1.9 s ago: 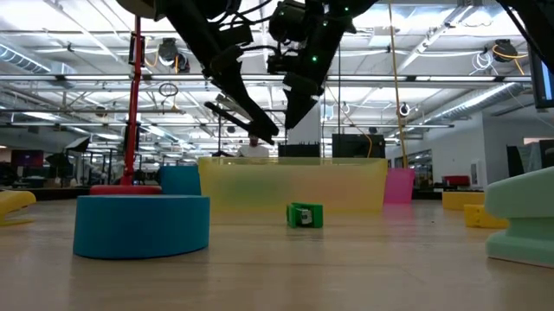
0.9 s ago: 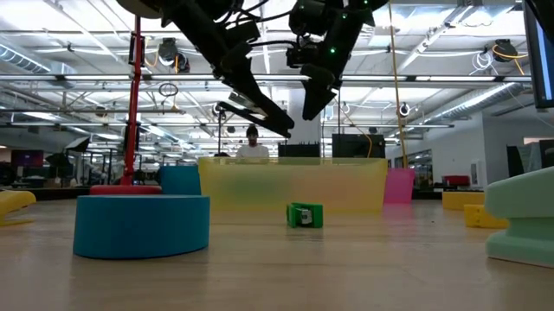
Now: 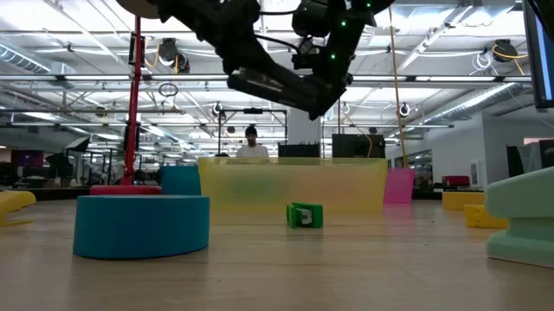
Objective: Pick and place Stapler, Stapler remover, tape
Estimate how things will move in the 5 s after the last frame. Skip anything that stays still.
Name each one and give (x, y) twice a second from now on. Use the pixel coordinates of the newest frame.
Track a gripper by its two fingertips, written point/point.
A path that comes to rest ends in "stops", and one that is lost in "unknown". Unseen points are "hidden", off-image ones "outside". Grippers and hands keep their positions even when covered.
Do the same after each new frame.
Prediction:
black stapler: (272, 87) (279, 65) (278, 58) (257, 104) (245, 137) (237, 151) (231, 160) hidden hidden hidden hidden
robot's left gripper: (271, 70)/(272, 63) (276, 49)/(275, 37) (279, 43)/(280, 31) (250, 89)/(253, 86) (248, 126)/(251, 126) (244, 139)/(247, 139) (242, 149)/(245, 149) (239, 160)/(241, 160) (239, 168)/(241, 169) (234, 169)/(237, 172) (243, 110)/(247, 106)
robot's right gripper: (322, 121)/(331, 116) (322, 119)/(329, 113) (329, 124)/(335, 117) (353, 109)/(360, 106) (372, 94)/(382, 95) stops

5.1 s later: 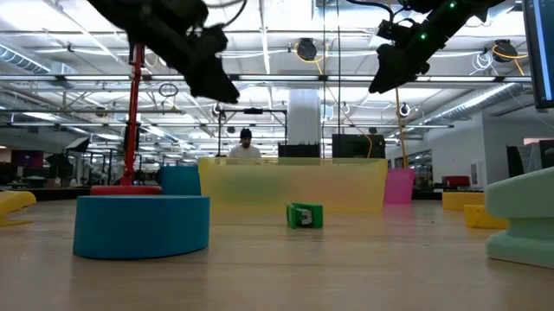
robot's left gripper: (237, 103)/(239, 97) (184, 100)/(184, 91) (177, 88)/(174, 79) (147, 92)/(144, 81) (130, 91)/(125, 79) (127, 101)/(123, 89) (126, 101)/(121, 89) (127, 102)/(123, 90) stops
robot's right gripper: (370, 91)/(380, 91) (359, 76)/(369, 76) (332, 10)/(337, 26) outside outside outside outside outside outside outside outside

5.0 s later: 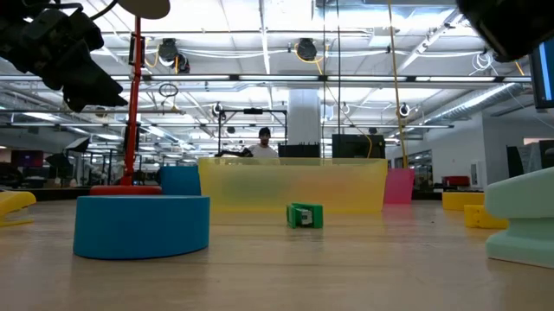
mint green stapler: (530, 218) (530, 218) (531, 218) (534, 217) (536, 217) (534, 218) (531, 217) (537, 211) (546, 206) (547, 202) (543, 208)

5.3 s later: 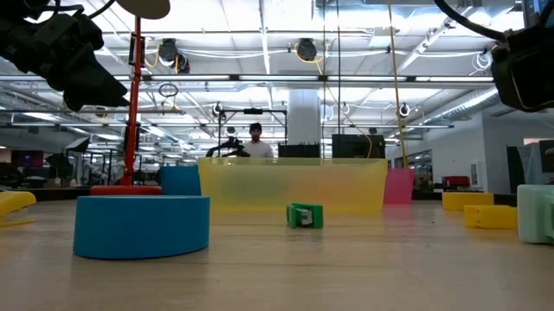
mint green stapler: (543, 213) (543, 213) (543, 213) (543, 213) (543, 213) (543, 213) (546, 214) (520, 177) (445, 83) (372, 28) (328, 28)
robot's left gripper: (130, 104)/(128, 94) (130, 104)/(129, 93) (130, 104)/(130, 93) (130, 104)/(130, 93) (130, 105)/(130, 93) (130, 105)/(130, 93) (130, 105)/(131, 94) (133, 100)/(134, 87) (146, 69)/(145, 54) (165, 13)/outside outside
robot's right gripper: outside outside outside outside outside outside outside outside outside (362, 23)/(363, 31) (340, 36)/(341, 42)

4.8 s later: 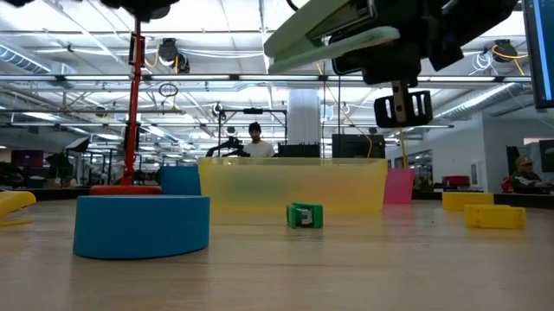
mint green stapler: (329, 31) (327, 24) (328, 28) (329, 35) (317, 44) (272, 71) (231, 104) (238, 143) hidden hidden hidden
robot's left gripper: outside outside (297, 2)/(286, 3) (311, 42)/(298, 47) (300, 60)/(290, 63) (241, 98)/(229, 100) (216, 105)/(213, 107) (231, 145)/(230, 148) (235, 179)/(235, 182) (244, 188)/(243, 191) (240, 173)/(239, 182)
robot's right gripper: (346, 37)/(347, 44) (343, 29)/(344, 35) (344, 32)/(345, 39) (347, 38)/(349, 45) (341, 43)/(344, 56) (330, 37)/(339, 71) (327, 32)/(334, 66) (324, 28)/(329, 62) (319, 34)/(324, 67) (312, 44)/(317, 74) (312, 44)/(317, 74)

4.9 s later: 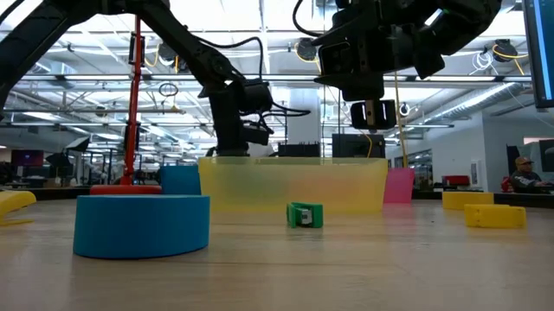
robot's left gripper: (241, 181)/(240, 189) (233, 120)/(237, 125) (161, 81)/(162, 70) (104, 94)/(105, 84) outside outside outside outside outside outside outside
robot's right gripper: (312, 44)/(317, 74) (312, 44)/(317, 74) (313, 44)/(317, 74) (314, 43)/(318, 73) (314, 43)/(318, 73) (314, 43)/(317, 74) (314, 43)/(317, 74) (315, 39)/(318, 70) (329, 20)/(331, 57) stops

